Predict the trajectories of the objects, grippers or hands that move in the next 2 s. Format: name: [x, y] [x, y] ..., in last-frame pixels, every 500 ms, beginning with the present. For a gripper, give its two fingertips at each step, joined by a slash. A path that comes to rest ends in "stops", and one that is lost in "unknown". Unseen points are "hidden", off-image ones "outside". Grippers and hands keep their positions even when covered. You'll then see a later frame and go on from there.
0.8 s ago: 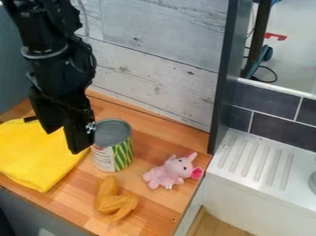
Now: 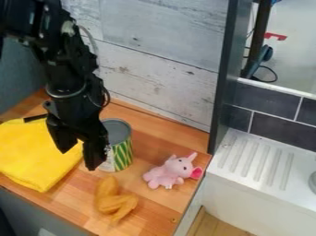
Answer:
green and yellow labeled tin can: [112, 145] [112, 145] [133, 135] [142, 127] [148, 123]
black robot gripper: [64, 152]/[91, 170] [76, 158]/[102, 173] [102, 145]/[126, 159] [112, 135]/[137, 146] [118, 128]/[143, 138]

